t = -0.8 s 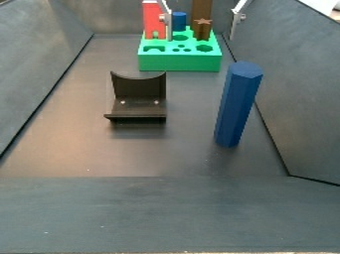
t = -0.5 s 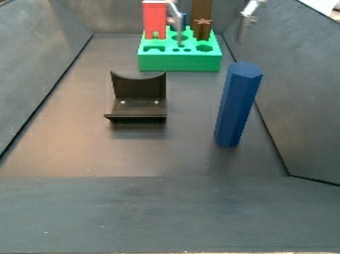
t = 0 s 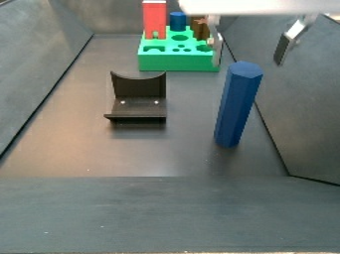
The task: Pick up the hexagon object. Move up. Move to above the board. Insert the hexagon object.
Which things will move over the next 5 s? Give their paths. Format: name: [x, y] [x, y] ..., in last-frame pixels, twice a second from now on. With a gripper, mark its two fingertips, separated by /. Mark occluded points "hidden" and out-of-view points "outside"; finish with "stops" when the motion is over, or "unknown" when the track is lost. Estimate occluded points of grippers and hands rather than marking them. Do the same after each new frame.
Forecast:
blue hexagonal prism: [237, 104] [238, 104] [238, 103] [236, 101] [238, 90] [248, 68] [243, 38] [226, 5] [208, 0] hidden hidden
gripper: [219, 62]/[273, 61] [218, 88]/[268, 88] [229, 86]/[251, 86] [227, 85]/[250, 85] [228, 77]/[251, 77] [236, 50]/[262, 51] [239, 15]/[268, 14] outside outside outside outside

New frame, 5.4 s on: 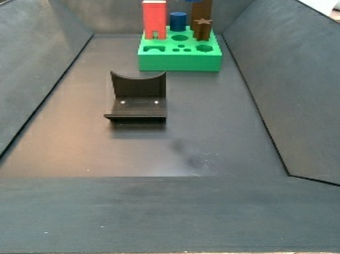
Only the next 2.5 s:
blue hexagonal prism: [193, 0] [199, 4] [206, 13] [210, 19] [213, 25] [217, 31]
green shape board with pegs: [180, 49] [180, 49] [180, 49] [182, 50] [185, 50] [188, 50]
gripper: outside outside outside [201, 2]/[216, 2] [203, 3]/[217, 4] [210, 19]/[224, 19]

